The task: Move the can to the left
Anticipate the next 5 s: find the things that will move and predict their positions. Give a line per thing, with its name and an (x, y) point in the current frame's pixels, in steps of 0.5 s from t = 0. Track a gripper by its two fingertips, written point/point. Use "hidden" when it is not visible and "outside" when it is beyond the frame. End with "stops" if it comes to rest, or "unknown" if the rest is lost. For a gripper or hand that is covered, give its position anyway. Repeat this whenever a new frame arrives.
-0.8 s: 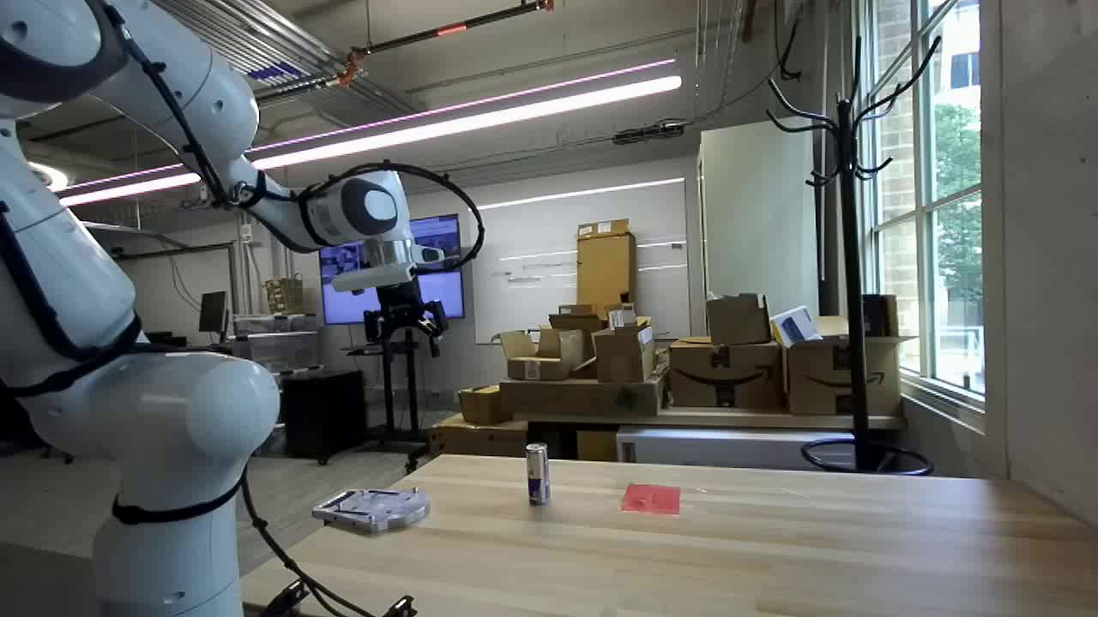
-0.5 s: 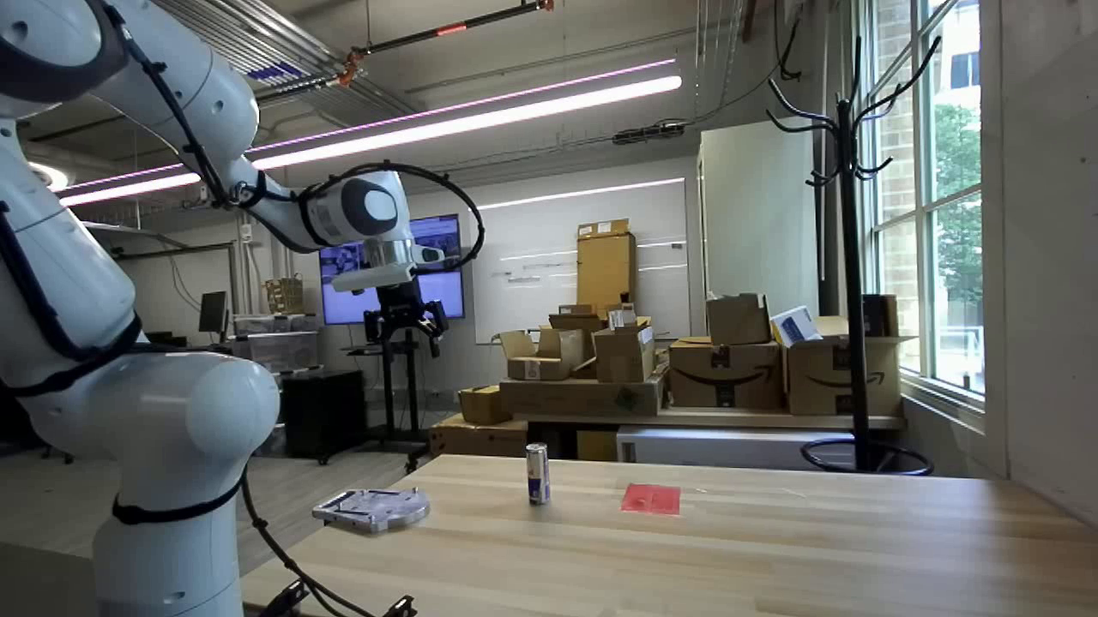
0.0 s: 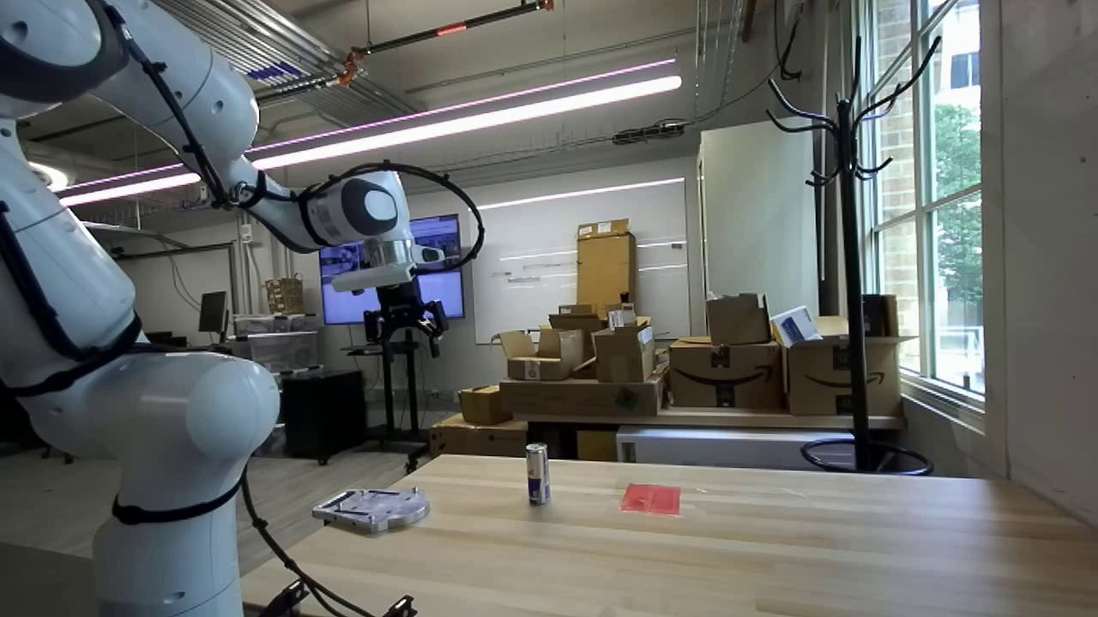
gripper: (436, 357)/(393, 363) (441, 356)/(398, 362) (476, 356)/(436, 360) (505, 373)/(468, 377) (525, 392)/(490, 396) (553, 400)/(520, 404) (554, 430)/(521, 432) (556, 450)/(522, 451) (555, 455)/(522, 456) (550, 461)/(528, 461) (551, 454)/(531, 455)

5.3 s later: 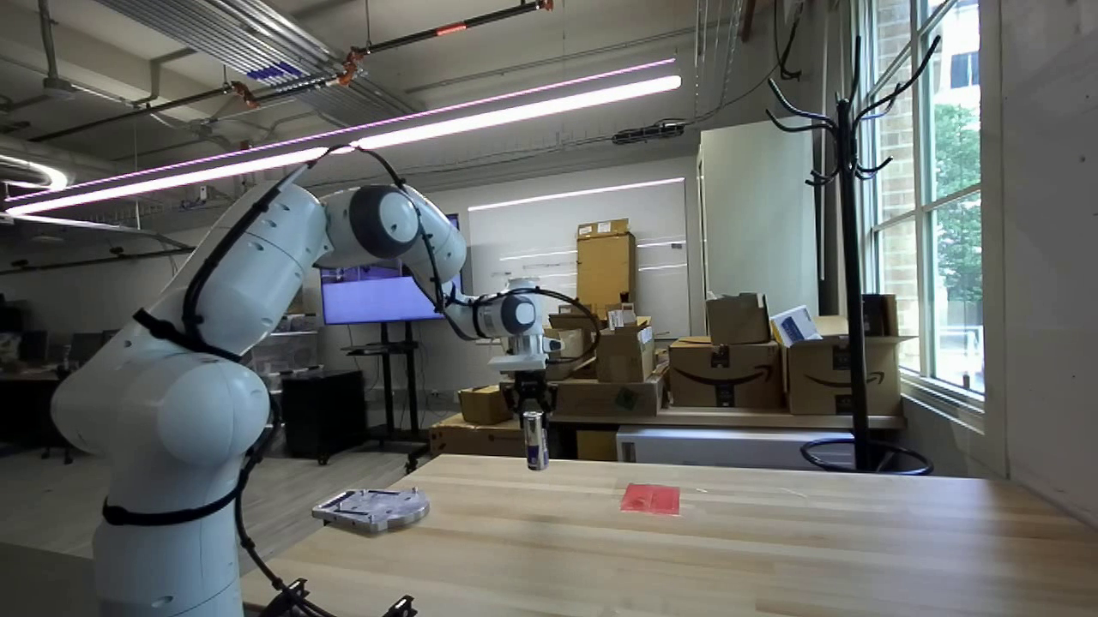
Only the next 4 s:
blue and silver drink can: (535, 440) (482, 424) (431, 412) (398, 434) (393, 463) (383, 477) stops
gripper: (547, 430)/(526, 431) (505, 389)/(484, 391) (441, 397)/(418, 401) (409, 418)/(386, 423) (405, 447)/(382, 451) (395, 459)/(371, 463) (399, 458)/(363, 464) (395, 432)/(357, 439) (447, 400)/(410, 407)

